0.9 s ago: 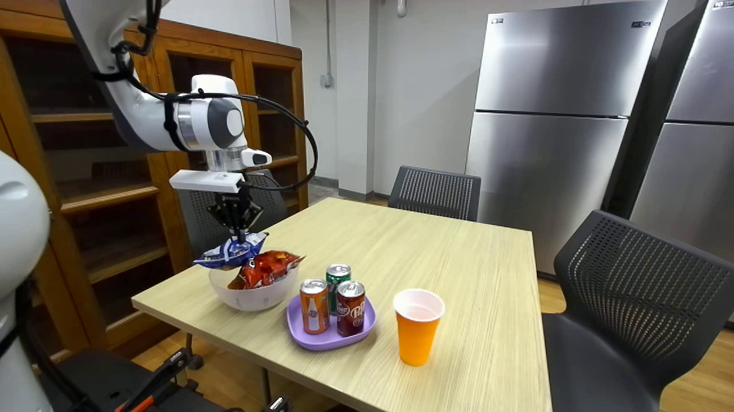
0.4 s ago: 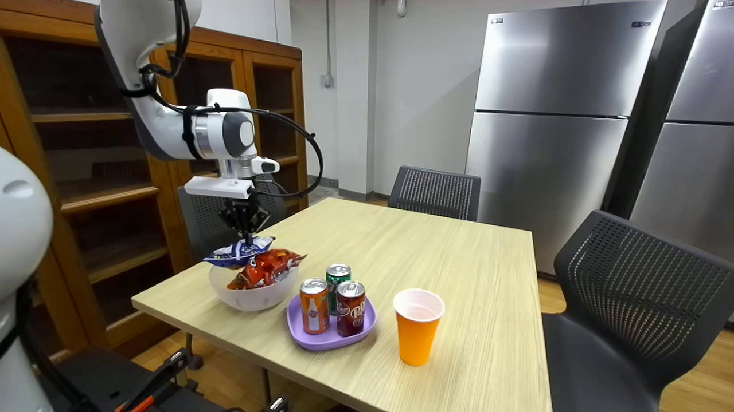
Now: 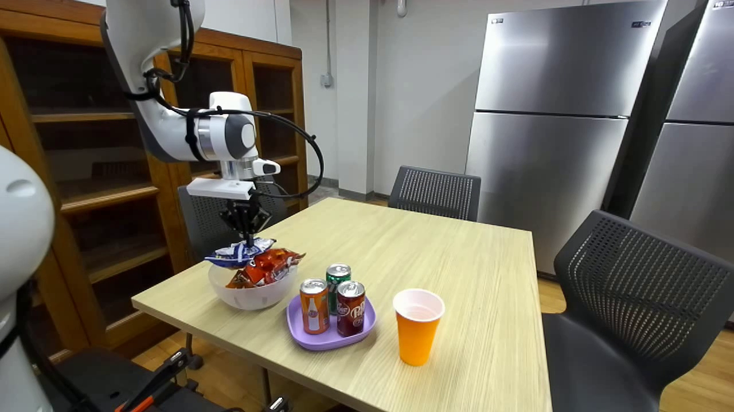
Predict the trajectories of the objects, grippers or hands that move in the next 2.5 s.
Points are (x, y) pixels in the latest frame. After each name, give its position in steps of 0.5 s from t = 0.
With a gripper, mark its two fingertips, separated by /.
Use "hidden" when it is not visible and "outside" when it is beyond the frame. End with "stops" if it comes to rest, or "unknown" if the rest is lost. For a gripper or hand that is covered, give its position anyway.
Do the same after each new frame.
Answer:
gripper: (250, 245)/(249, 245) (263, 240)/(244, 239) (274, 225)/(242, 222) (279, 210)/(246, 206) (283, 203)/(250, 197) (282, 204)/(249, 198)

